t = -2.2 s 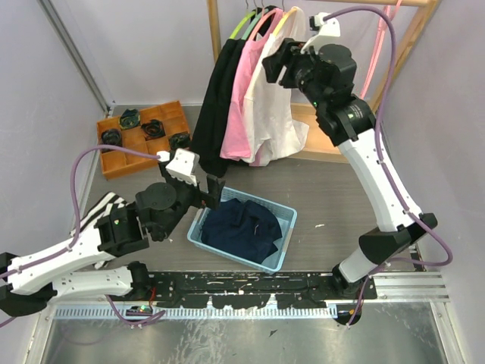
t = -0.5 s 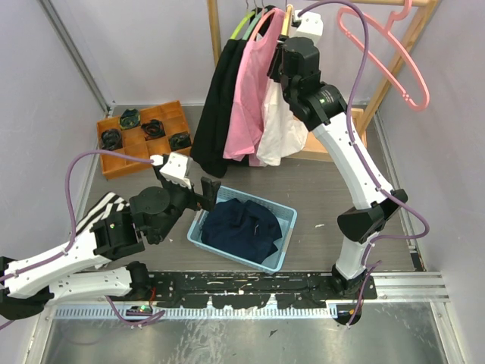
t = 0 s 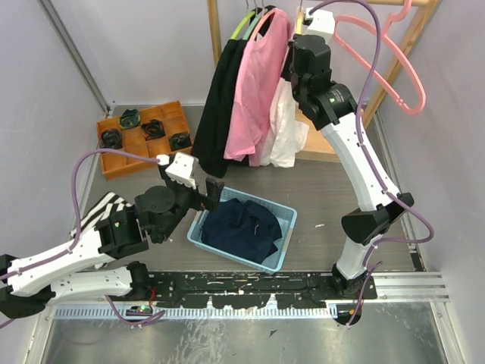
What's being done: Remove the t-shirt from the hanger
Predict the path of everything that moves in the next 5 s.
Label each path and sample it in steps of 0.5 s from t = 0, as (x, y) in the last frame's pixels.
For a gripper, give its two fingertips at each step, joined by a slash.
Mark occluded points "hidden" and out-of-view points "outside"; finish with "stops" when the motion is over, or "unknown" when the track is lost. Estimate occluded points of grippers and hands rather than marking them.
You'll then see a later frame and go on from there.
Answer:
white t-shirt: (288, 102) (293, 103) (298, 105) (304, 116) (305, 126) (307, 136) stops
yellow hanger: (299, 33) (304, 38) (309, 42) (319, 55) (319, 71) (318, 87) (318, 97) (318, 97) (319, 98) stops
robot's left gripper: (194, 171)/(223, 181) (196, 169)/(226, 181) (200, 167)/(230, 179) (208, 128)/(240, 141) (245, 74)/(277, 85) (271, 69)/(299, 77) (282, 71)/(309, 77) (291, 71)/(306, 74) (302, 74)/(302, 74) (309, 92)/(309, 92) (293, 88)/(313, 102)
robot's right gripper: (292, 58)/(296, 59) (301, 59)/(305, 60) (307, 58)/(311, 58) (321, 87)/(326, 87) (327, 119)/(332, 119) (323, 129)/(327, 128) (321, 130)/(325, 129) (321, 130)/(325, 130) (321, 131)/(325, 130) (325, 130)/(329, 129) (327, 131)/(331, 131)

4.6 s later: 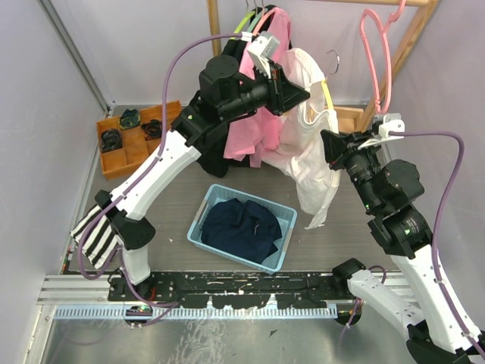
yellow hanger: (322, 99) (322, 100) (316, 102) (312, 104) (311, 105) (311, 102) (310, 97) (308, 92) stops
robot's left gripper: (307, 93)/(310, 94) (293, 83)/(313, 100) (298, 66)/(317, 90) (310, 78)/(326, 101) (317, 83)/(320, 89) (316, 83)/(316, 83) (311, 71)/(311, 71) (310, 68)/(310, 68) (308, 64)/(308, 64) (308, 57)/(308, 57) (303, 54)/(303, 54)
robot's right gripper: (325, 130)/(329, 129) (325, 132)/(329, 131) (318, 133)/(322, 132) (315, 135)/(319, 134) (314, 136)/(318, 135) (311, 137)/(327, 133) (327, 149)/(345, 145) (323, 166)/(340, 162) (322, 179)/(327, 178) (317, 190)/(317, 190) (314, 194)/(316, 194)

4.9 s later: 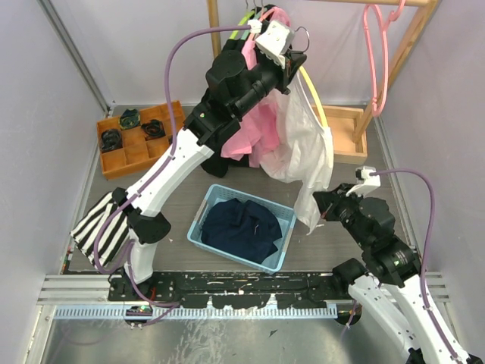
white t-shirt: (300, 141) (300, 141) (301, 141) (300, 140) (302, 140) (303, 141) (302, 142) (301, 140) (300, 141) (296, 138) (289, 130)
yellow hanger: (306, 91) (307, 91) (307, 92) (305, 89) (306, 85) (307, 86) (306, 88) (306, 91) (306, 92) (311, 93) (314, 98)
robot's right gripper: (315, 194)/(315, 194) (320, 187)/(331, 186) (327, 178)/(327, 178) (322, 192)/(322, 192) (318, 193)/(323, 192) (331, 178)/(340, 177) (332, 172)/(332, 172) (326, 186)/(326, 186) (323, 190)/(323, 190) (318, 193)/(318, 193) (324, 188)/(334, 187)

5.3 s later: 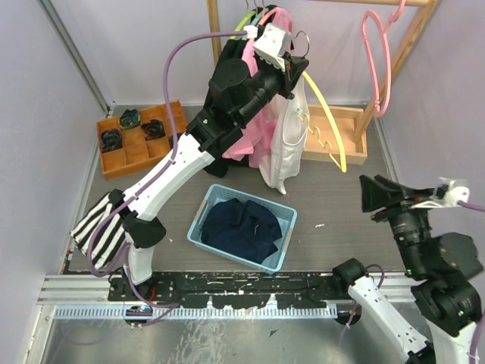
white t-shirt: (285, 123) (284, 132) (285, 139) (286, 141) (288, 142) (288, 143) (291, 143) stops
yellow hanger: (312, 104) (314, 121) (318, 130) (320, 134) (323, 136) (322, 140) (328, 139) (334, 138) (337, 142) (340, 146) (346, 151)
robot's left gripper: (305, 59)/(305, 59) (311, 79)/(311, 79) (320, 92)/(320, 92) (320, 90)/(320, 90) (322, 92)/(322, 92) (314, 85)/(328, 96) (295, 101)/(311, 113) (310, 113)/(325, 126) (319, 110)/(319, 110) (312, 99)/(312, 99) (313, 90)/(313, 90)
robot's right gripper: (361, 173)/(375, 173) (346, 141)/(365, 138) (326, 125)/(345, 123) (326, 130)/(341, 129) (325, 132)/(331, 131) (326, 136)/(331, 135) (335, 137)/(339, 136) (337, 137)/(341, 137) (336, 138)/(340, 138) (338, 142)/(342, 141) (354, 154)/(358, 154)

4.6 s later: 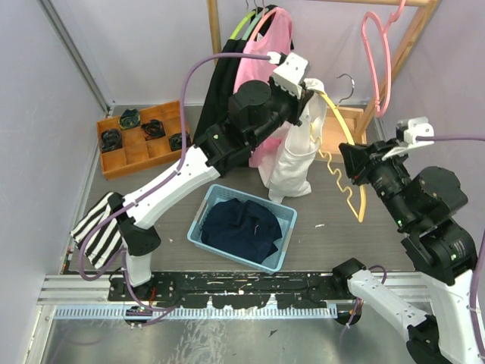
white t-shirt: (294, 143) (294, 143) (294, 143) (294, 143) (294, 143) (293, 143) (295, 143) (296, 143) (269, 141) (243, 145) (230, 170)
yellow hanger: (340, 147) (347, 152) (354, 156) (363, 161) (382, 164) (402, 168) (415, 169) (410, 169) (398, 165) (388, 163) (382, 162)
robot's left gripper: (310, 90)/(310, 90) (314, 90)/(314, 90) (314, 86)/(314, 86) (314, 86)/(314, 86) (312, 84)/(312, 84) (311, 85)/(311, 85) (316, 89)/(316, 89) (317, 74)/(317, 74) (271, 40)/(271, 40) (243, 44)/(243, 44) (238, 71)/(238, 71)
robot's right gripper: (341, 143)/(345, 142) (355, 155)/(359, 155) (363, 161)/(367, 160) (369, 169)/(374, 168) (392, 184)/(396, 183) (418, 195)/(423, 194) (429, 191)/(434, 191) (422, 187)/(427, 187) (406, 181)/(410, 181) (395, 175)/(399, 175) (392, 174)/(396, 174)

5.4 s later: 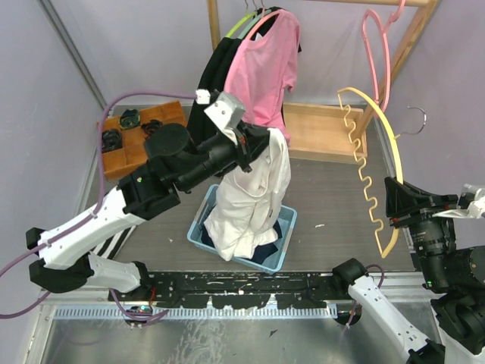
white t-shirt: (249, 199) (249, 214) (254, 221) stops
yellow hanger: (378, 164) (373, 165) (352, 167) (349, 169) (348, 172) (343, 171) (334, 171) (333, 173) (336, 172) (339, 171) (347, 165)
robot's left gripper: (277, 130)/(277, 130) (259, 167)/(259, 167) (243, 205)/(243, 205) (252, 203)/(252, 203) (256, 204)/(256, 204) (248, 213)/(248, 213) (245, 218)/(245, 218) (241, 212)/(242, 213) (227, 210)/(246, 220) (227, 204)/(251, 221) (236, 195)/(259, 215)
robot's right gripper: (388, 174)/(392, 174) (382, 174)/(386, 174) (362, 171)/(366, 171) (359, 176)/(363, 176) (357, 180)/(361, 179) (353, 177)/(357, 177) (344, 178)/(348, 177) (344, 181)/(347, 180) (347, 180)/(351, 180) (349, 179)/(353, 179) (357, 171)/(361, 170)

